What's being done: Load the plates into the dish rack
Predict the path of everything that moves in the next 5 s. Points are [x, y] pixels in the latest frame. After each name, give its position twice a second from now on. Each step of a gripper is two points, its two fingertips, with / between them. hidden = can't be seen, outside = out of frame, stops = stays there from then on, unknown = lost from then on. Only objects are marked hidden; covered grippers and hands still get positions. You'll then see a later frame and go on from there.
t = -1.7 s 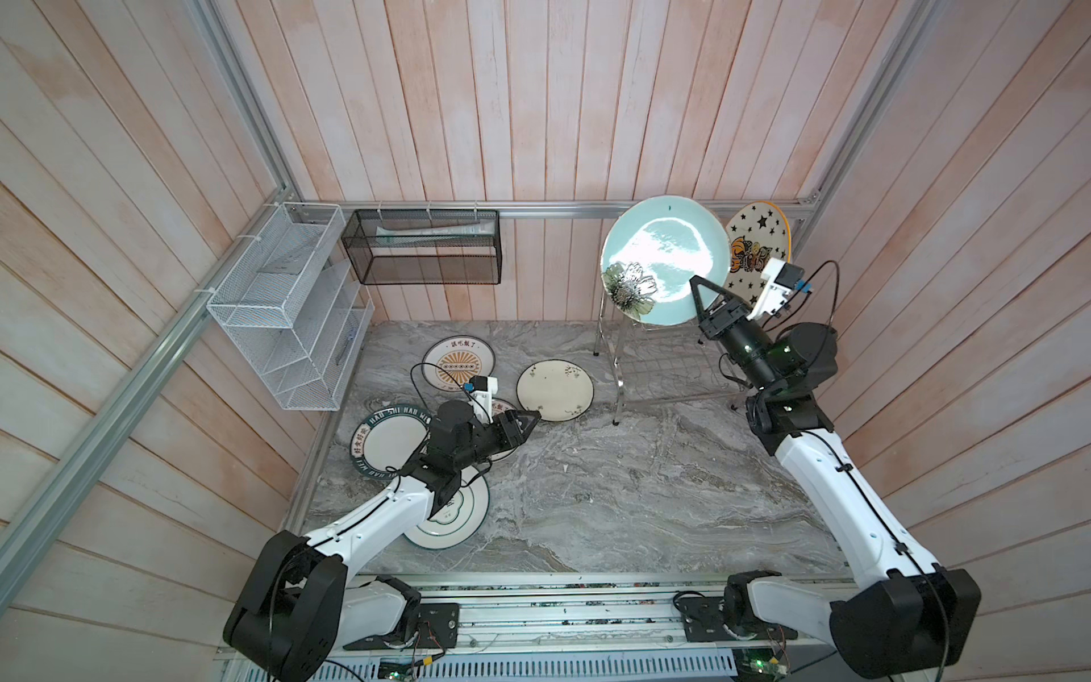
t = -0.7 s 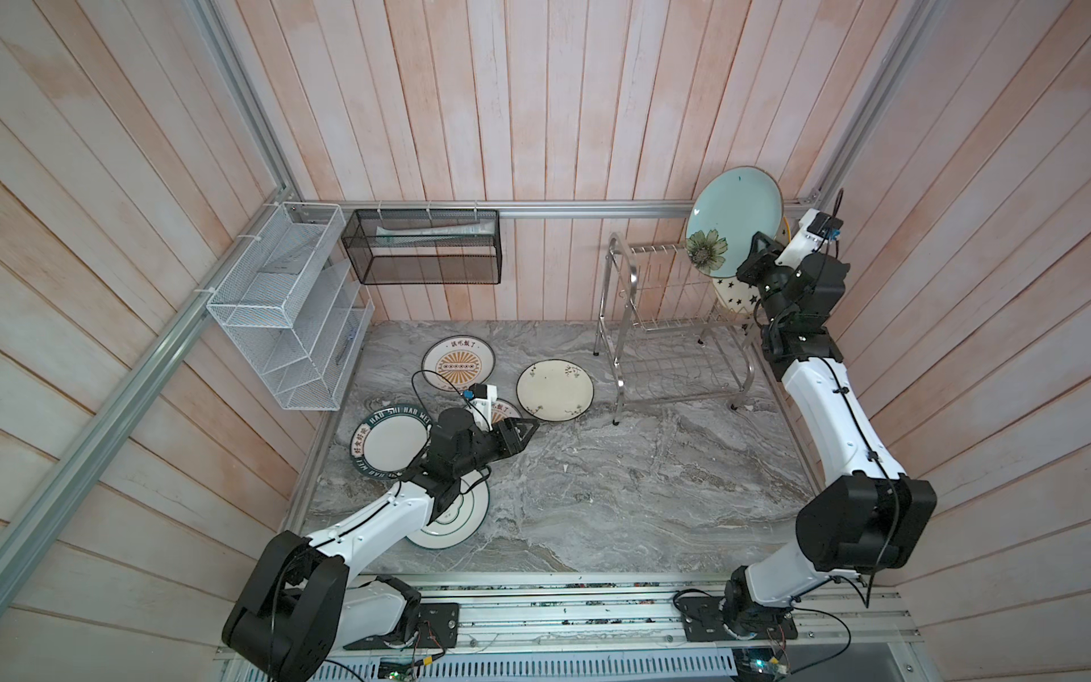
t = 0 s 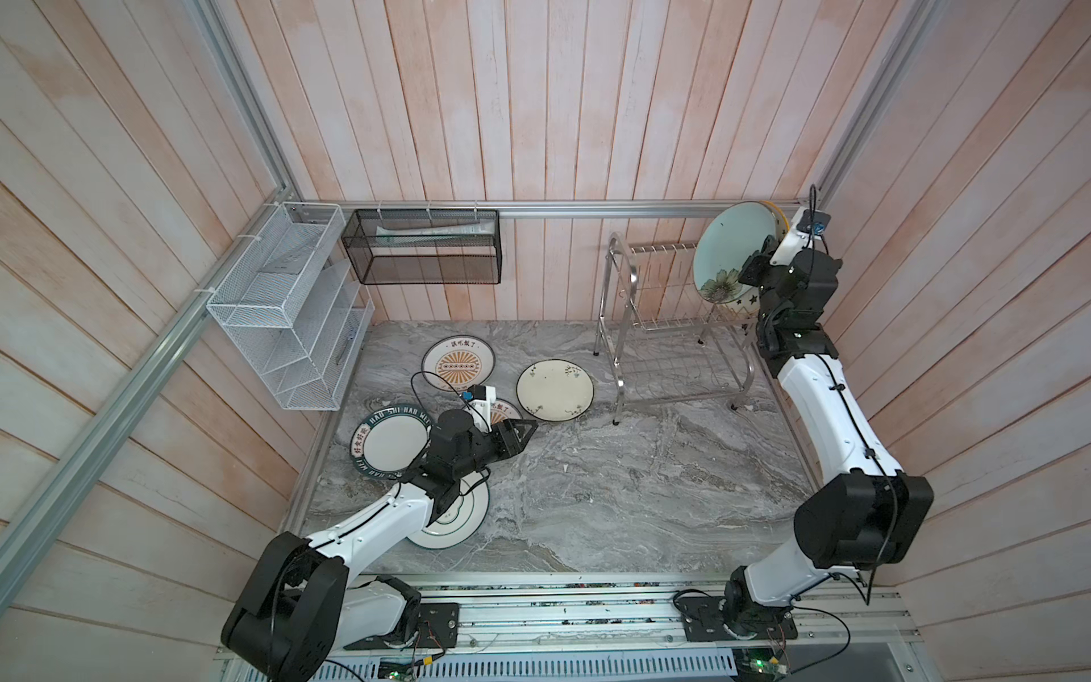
robot's right gripper: [767, 236]/[772, 237] [765, 233]/[769, 234] [748, 230]/[752, 230] [754, 220]/[758, 220] [750, 223]/[755, 222] [739, 232]/[743, 231] [750, 238]/[754, 237] [753, 238]/[758, 237] [752, 237]/[756, 236] [750, 229]/[773, 226] [770, 219]/[802, 218]

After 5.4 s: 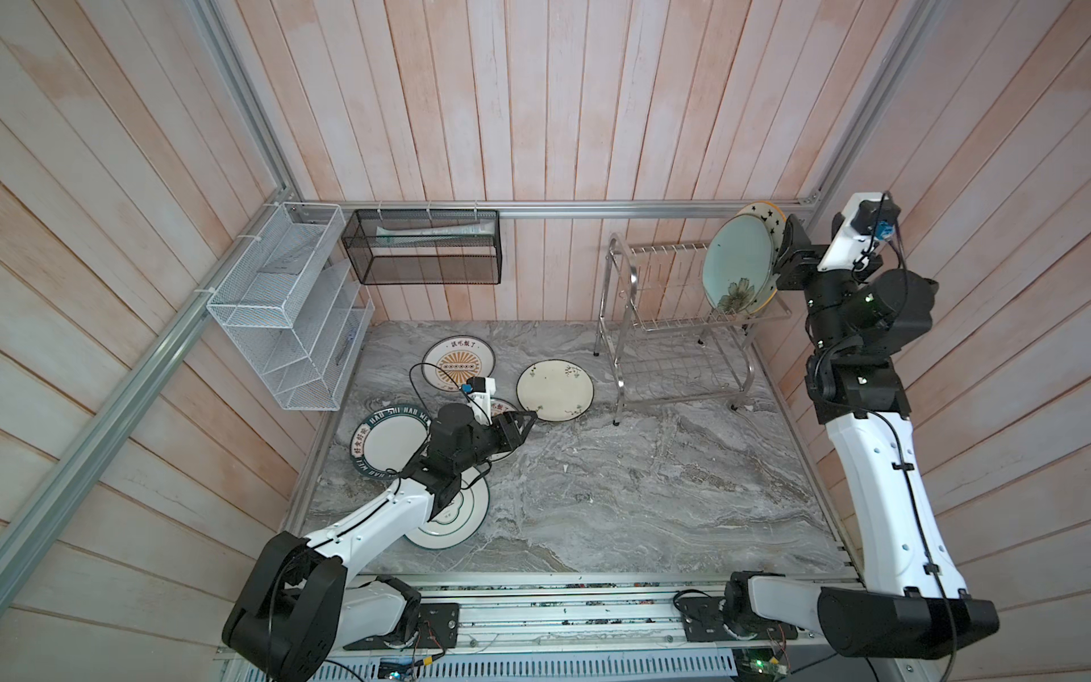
robot's left gripper: [524, 418]/[536, 415] [516, 403]/[529, 402] [511, 406]/[525, 404] [505, 413]/[520, 408] [504, 418]/[520, 411] [533, 440]/[545, 428] [541, 429]/[550, 415] [545, 423]/[553, 410] stops
robot's right gripper: [788, 217]/[830, 215] [746, 304]/[778, 303] [615, 421]/[634, 415] [590, 416]/[608, 411] [580, 418]/[596, 414] [580, 418]/[596, 415] [590, 421]/[606, 417] [607, 425]/[623, 423] [613, 426]/[628, 424] stops

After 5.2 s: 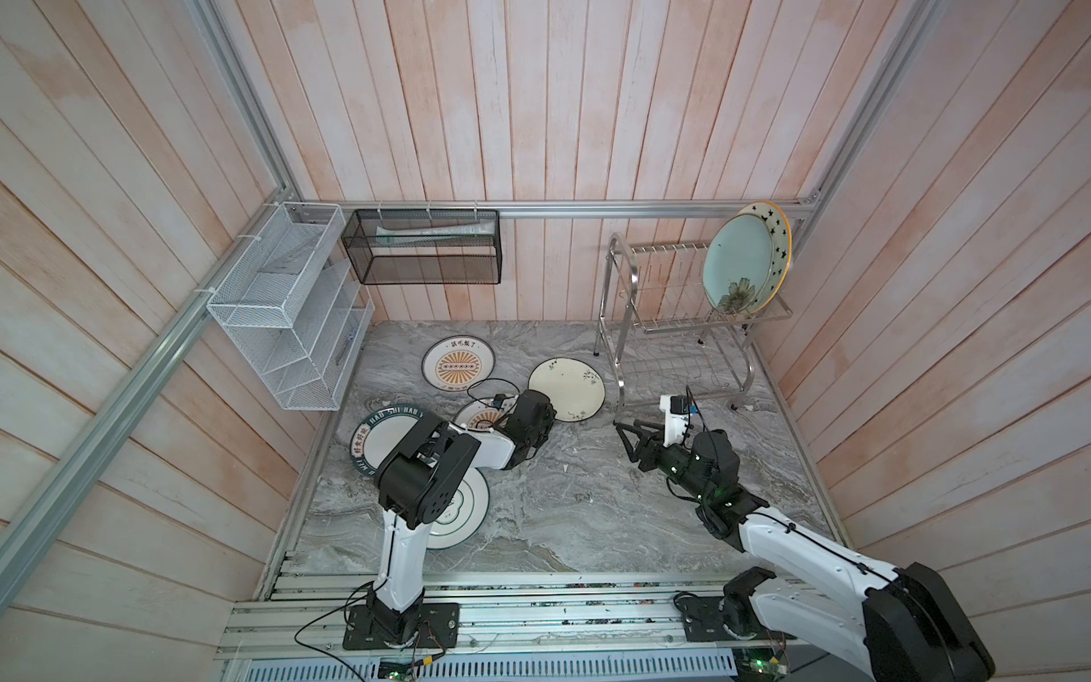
cream plate with dark rim: [566, 389] [565, 391] [557, 397] [549, 406] [546, 412] [553, 424] [558, 425] [567, 423] [572, 423] [576, 423] [597, 414]
robot's left gripper: [549, 413]/[549, 412] [547, 412]/[547, 412] [530, 414]/[530, 413] [519, 417]/[520, 416] [512, 418]/[513, 418] [518, 428]/[518, 427] [522, 430]/[522, 430] [526, 428]/[526, 428] [534, 429]/[535, 428] [534, 430]/[540, 426] [532, 416]/[538, 414]
robot's right gripper: [618, 425]/[634, 423] [619, 426]/[634, 423] [618, 424]/[633, 421] [611, 421]/[626, 419] [602, 427]/[615, 427] [591, 443]/[601, 447] [596, 438]/[606, 444] [584, 430]/[592, 434] [584, 429]/[587, 431] [587, 428]/[589, 429] [610, 419]/[613, 420]

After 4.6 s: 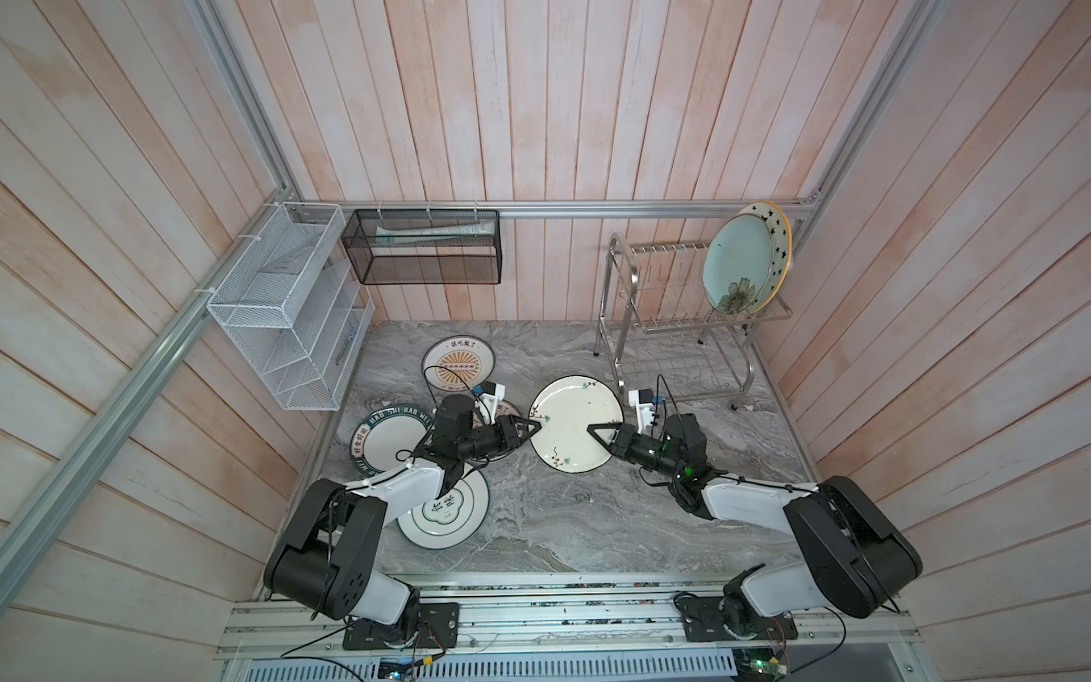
cream plate with dark rim: [576, 423] [600, 413] [620, 392] [658, 319] [716, 256] [735, 241] [726, 254] [725, 255] [718, 259] stops
robot's left gripper: [534, 429]/[540, 426] [531, 414]/[538, 411] stops
robot's right gripper: [589, 428]/[591, 429] [613, 417]/[616, 418] [634, 398]/[638, 398] [671, 330]/[675, 330] [730, 259]/[736, 259] [743, 246]/[751, 246] [735, 258]/[742, 258] [735, 258]/[742, 258] [727, 263]/[734, 262] stops

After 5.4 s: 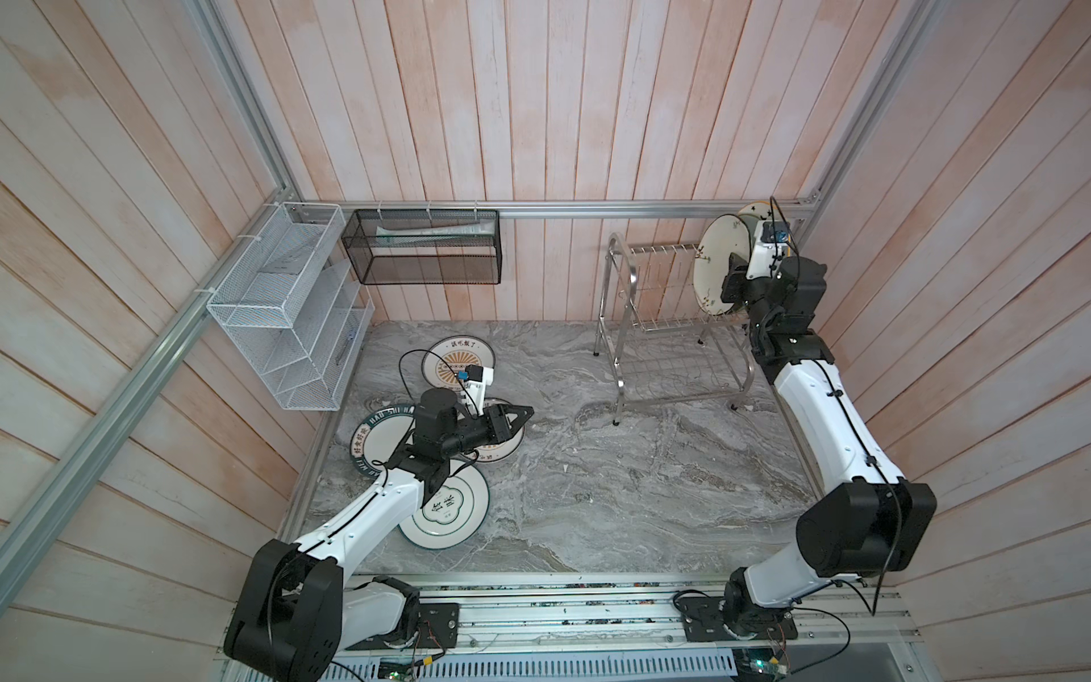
robot's left gripper: [525, 412]/[532, 411] [522, 413]/[531, 411] [517, 395]/[527, 395] [515, 374]/[527, 375] [520, 369]/[533, 370] [509, 368]/[524, 368] [488, 367]/[507, 365] [467, 406]/[484, 400] [452, 422]/[468, 414] [445, 429]/[460, 419] [449, 433]/[464, 423]
robot's right gripper: [729, 255]/[747, 255] [745, 238]/[771, 238] [751, 231]/[784, 229] [705, 290]/[732, 287] [653, 341]/[672, 337] [621, 366]/[638, 362] [599, 386]/[613, 384] [576, 405]/[588, 403] [540, 426]/[550, 426] [525, 431]/[534, 432] [519, 434]/[527, 437]

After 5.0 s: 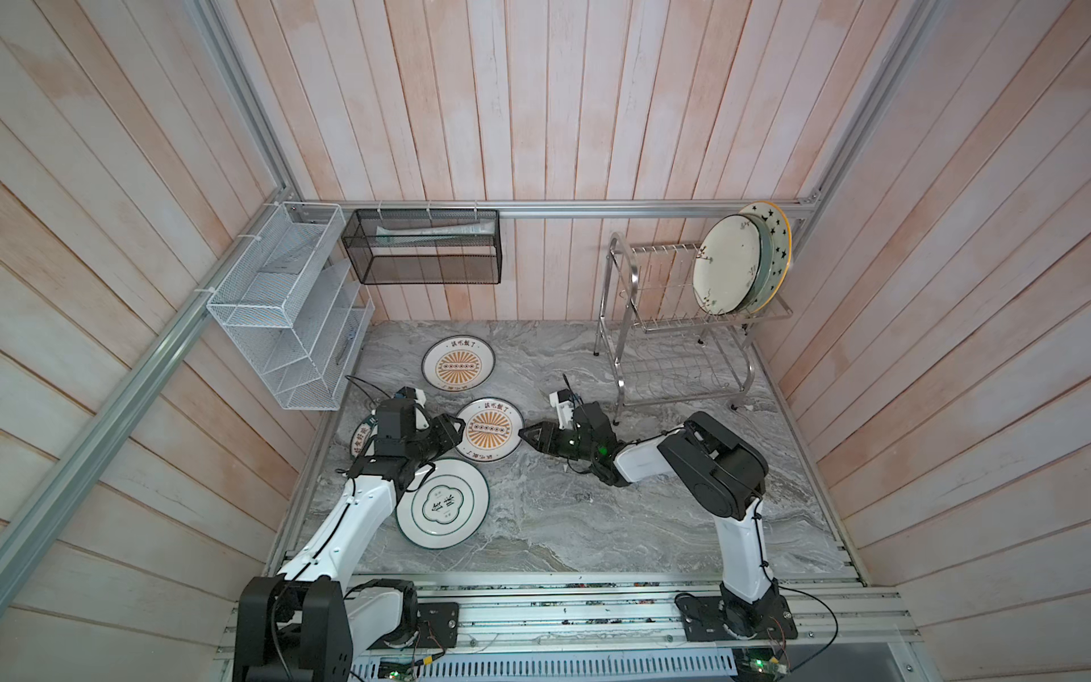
white plate with orange sunburst: [488, 430] [488, 430] [488, 430] [487, 430] [491, 430] [509, 427] [520, 420] [520, 420] [522, 417] [523, 413] [525, 405]
robot's left gripper: [449, 433]/[464, 423] [449, 433]/[463, 424] [449, 434]/[463, 425] [449, 434]/[463, 425] [449, 434]/[464, 425] [456, 432]/[470, 423] [476, 441]/[488, 432] [487, 437]/[497, 430] [495, 429]/[499, 426] [499, 420]/[500, 419] [500, 411]/[501, 411]
robot's right gripper: [518, 434]/[526, 437] [515, 430]/[523, 434] [515, 434]/[523, 438] [517, 431]/[520, 433] [518, 432]/[518, 432] [545, 432]/[545, 432] [552, 423]/[553, 423] [552, 428]/[553, 429] [553, 423]/[553, 424] [556, 422]/[557, 423] [557, 412]/[562, 414]

